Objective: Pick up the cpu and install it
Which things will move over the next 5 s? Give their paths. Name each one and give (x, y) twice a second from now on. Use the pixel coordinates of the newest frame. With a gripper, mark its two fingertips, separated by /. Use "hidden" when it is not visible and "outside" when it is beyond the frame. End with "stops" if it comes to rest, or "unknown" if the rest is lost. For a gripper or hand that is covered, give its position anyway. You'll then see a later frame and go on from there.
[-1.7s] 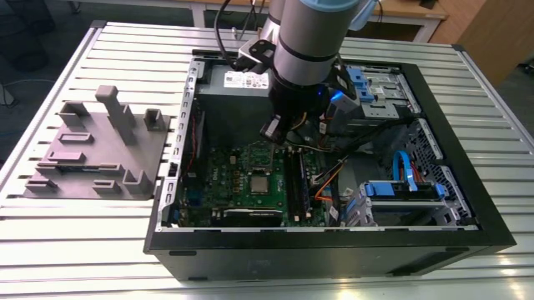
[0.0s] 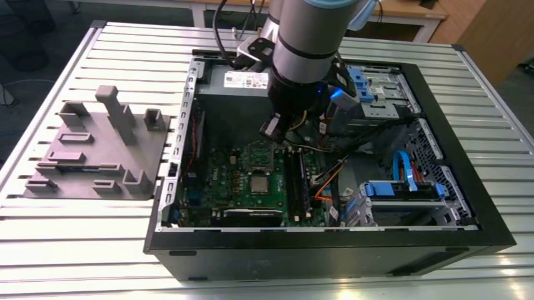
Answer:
metal CPU socket load plate: (259, 157) (259, 158) (259, 159) (259, 160) (259, 161) (259, 164) (259, 167) (259, 177) (259, 185) stops
gripper: (280, 141)/(280, 141) (279, 141)/(279, 141) (278, 143)/(278, 143) (278, 148)/(278, 148) (278, 151)/(278, 151) (278, 153)/(278, 153) (278, 155)/(278, 155) (277, 156)/(277, 156) stops

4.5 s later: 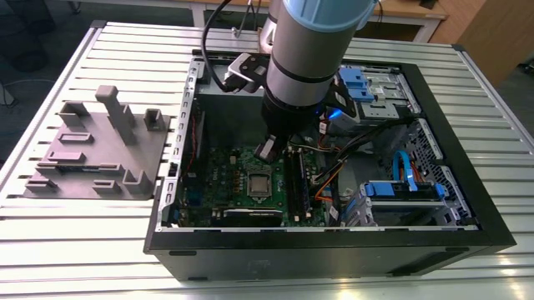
gripper: (276, 159)/(276, 159) (276, 159)/(276, 159) (277, 159)/(277, 159) (287, 159)/(287, 159) (292, 154)/(292, 154) (292, 150)/(292, 150) (291, 148)/(291, 148) (288, 146)/(288, 146) (287, 146)/(286, 146) (284, 146)/(284, 146) (283, 148)/(283, 148)

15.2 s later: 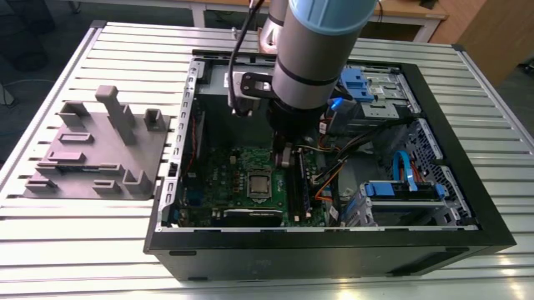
thin metal socket lever: (274, 168) (274, 169) (274, 170) (274, 171) (274, 172) (274, 174) (274, 176) (274, 178) (274, 180) stops
gripper: (279, 163)/(279, 164) (279, 165)/(279, 165) (279, 166)/(279, 166) (279, 168)/(279, 168) (279, 170)/(279, 170) (279, 173)/(279, 173) (279, 177)/(279, 177) (279, 180)/(279, 180) (279, 184)/(279, 184) (279, 187)/(279, 187) (278, 189)/(278, 189)

